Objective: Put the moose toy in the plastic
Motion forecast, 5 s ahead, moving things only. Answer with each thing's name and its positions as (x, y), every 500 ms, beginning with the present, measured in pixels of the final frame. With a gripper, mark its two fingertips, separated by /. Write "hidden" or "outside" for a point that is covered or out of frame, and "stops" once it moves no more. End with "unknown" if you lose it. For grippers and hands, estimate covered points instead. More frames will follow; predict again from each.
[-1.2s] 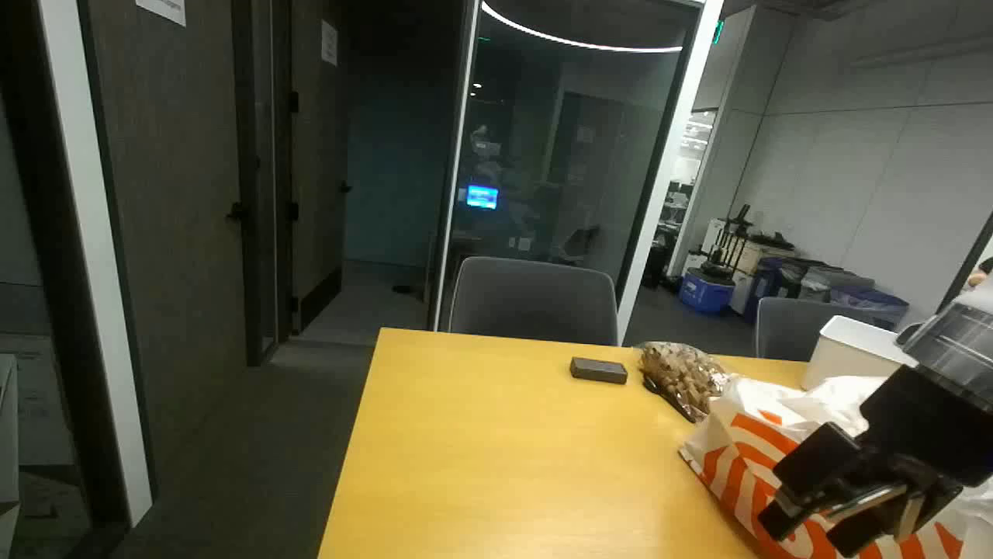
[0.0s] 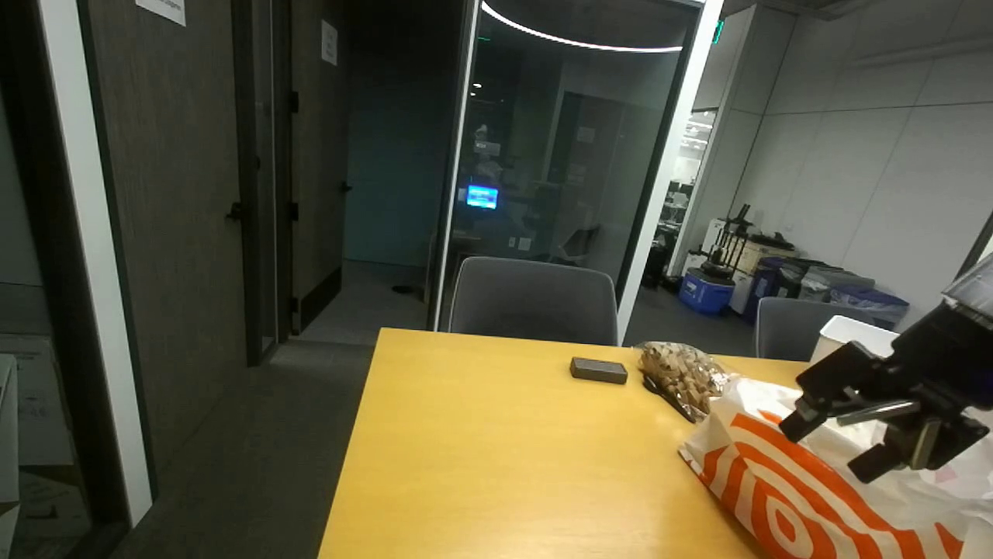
black robot gripper: (788, 430)/(860, 471) (870, 351)/(946, 408) outside outside outside outside outside outside outside outside outside

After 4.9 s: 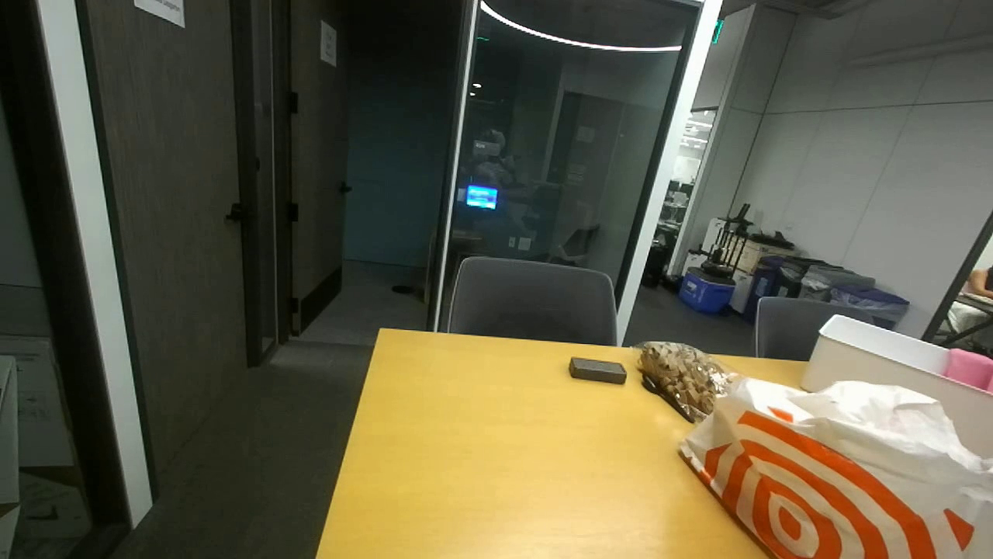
brown plush moose toy: hidden hidden hidden (983, 400) (957, 413) (970, 436) (965, 462) (939, 464) hidden hidden hidden
black robot gripper: outside outside outside outside (965, 374)/(978, 382) outside outside (961, 444)/(973, 457) (895, 448)/(911, 464) (873, 441)/(901, 458) (898, 419)/(952, 437)

